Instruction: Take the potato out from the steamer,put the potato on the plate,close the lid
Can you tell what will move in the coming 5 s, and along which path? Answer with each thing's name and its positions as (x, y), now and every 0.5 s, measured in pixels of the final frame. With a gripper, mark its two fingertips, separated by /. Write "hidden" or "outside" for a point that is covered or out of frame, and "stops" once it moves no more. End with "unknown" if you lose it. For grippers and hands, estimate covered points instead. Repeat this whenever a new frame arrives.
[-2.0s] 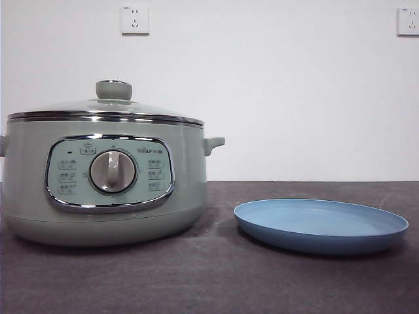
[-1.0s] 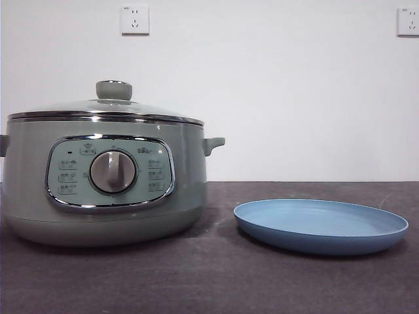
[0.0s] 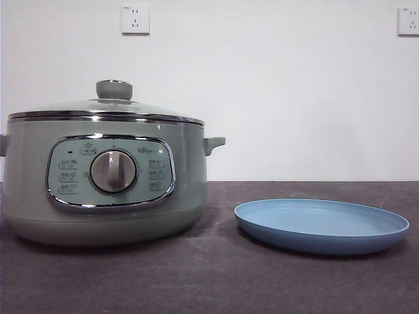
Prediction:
glass steamer lid with knob: (107, 108) (107, 108) (107, 108) (107, 108) (107, 108) (104, 50) hidden hidden hidden hidden hidden
left gripper: outside (88, 58)/(135, 35) (91, 87)/(139, 72) (97, 98)/(133, 92) (100, 99)/(131, 94) (97, 34)/(125, 31) outside outside outside outside outside
right gripper: outside outside outside outside outside outside outside (101, 48)/(158, 71) (94, 131)/(133, 140) outside outside

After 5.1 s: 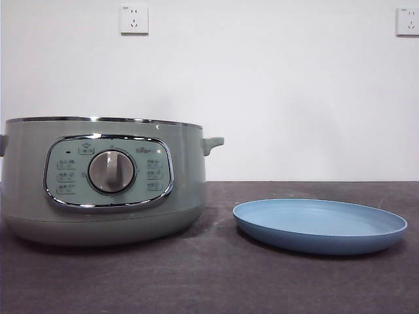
glass steamer lid with knob: hidden hidden hidden hidden hidden (111, 60) (110, 98) (107, 105) stops
orange-brown potato: hidden (314, 174) (319, 212) (320, 211) stops
left gripper: outside outside outside outside outside (104, 38)/(135, 40) (104, 87)/(134, 84) (100, 96)/(130, 93) (92, 97)/(132, 97) outside outside
right gripper: outside (297, 170)/(331, 160) (302, 209)/(336, 201) (297, 163)/(339, 164) (319, 53)/(361, 65) (365, 0)/(389, 8) (368, 0)/(393, 9) (369, 0)/(393, 10) (369, 0)/(394, 10) outside outside

